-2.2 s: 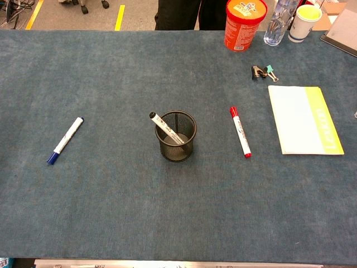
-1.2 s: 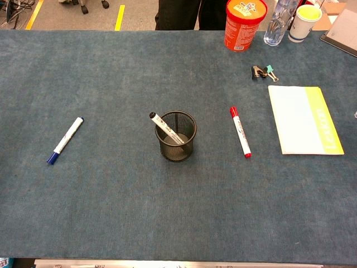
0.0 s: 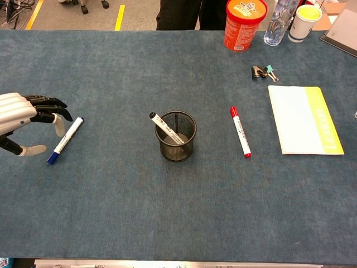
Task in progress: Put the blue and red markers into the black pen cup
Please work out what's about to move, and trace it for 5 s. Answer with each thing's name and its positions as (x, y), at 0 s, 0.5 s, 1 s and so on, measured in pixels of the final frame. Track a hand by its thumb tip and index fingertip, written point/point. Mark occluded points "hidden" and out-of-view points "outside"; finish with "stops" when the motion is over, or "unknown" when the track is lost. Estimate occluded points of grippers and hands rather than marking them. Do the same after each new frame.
left robot hand: (46, 148)/(61, 136) (57, 149)/(77, 132) (52, 152)/(73, 139) (50, 158)/(71, 148) (52, 157)/(73, 150) (50, 155)/(71, 149) (46, 153)/(67, 147) (45, 151)/(64, 145) (46, 152)/(58, 147) (49, 156)/(61, 151) (51, 156)/(60, 151)

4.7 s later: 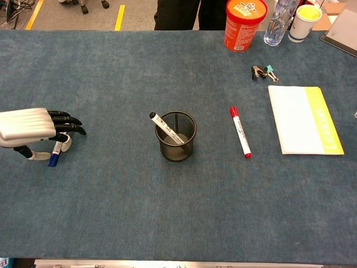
blue-capped white marker: (60, 141) (59, 141) (55, 141) (51, 143) (54, 134) (68, 123) (94, 110) (129, 109) (157, 101) (180, 103) (180, 121)
left robot hand: (51, 156)/(63, 151) (51, 156)/(58, 152) (51, 157)/(57, 152) (54, 159)/(58, 154) (57, 150)/(61, 143) (68, 131)/(70, 121) (93, 113)/(95, 100) (130, 107)/(131, 90) (160, 94)/(161, 77) (186, 96)/(186, 81) (183, 108)/(190, 92)

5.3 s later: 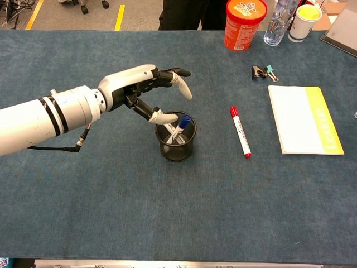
red-capped white marker: (240, 132) (240, 132) (240, 132) (240, 132) (240, 132) (240, 132) (241, 132) (245, 130) (248, 123) (240, 107) (212, 86)
left robot hand: (177, 117)/(190, 99) (125, 97)/(144, 61) (55, 84)/(67, 46) (11, 83)/(18, 45) outside outside outside outside outside outside outside
right robot hand: outside (341, 100)/(335, 75) (323, 110)/(313, 88) (292, 128)/(277, 112) (267, 146)/(251, 133) (256, 152)/(240, 140) (255, 153)/(241, 142) (254, 151)/(244, 142) (252, 142)/(246, 134) (245, 122)/(243, 113) (219, 98)/(221, 85)

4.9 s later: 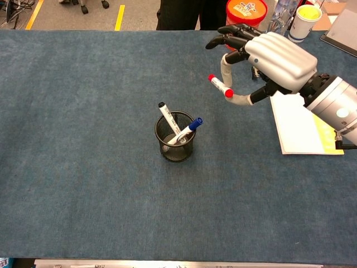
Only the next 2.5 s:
red-capped white marker: (220, 85) (191, 102) (185, 129) (186, 137) (181, 139) (181, 139)
right robot hand: (227, 98)/(228, 86) (199, 112)/(202, 97) (194, 135)/(195, 121) (210, 126)/(203, 101) (242, 92)/(221, 38) (354, 76)/(343, 30)

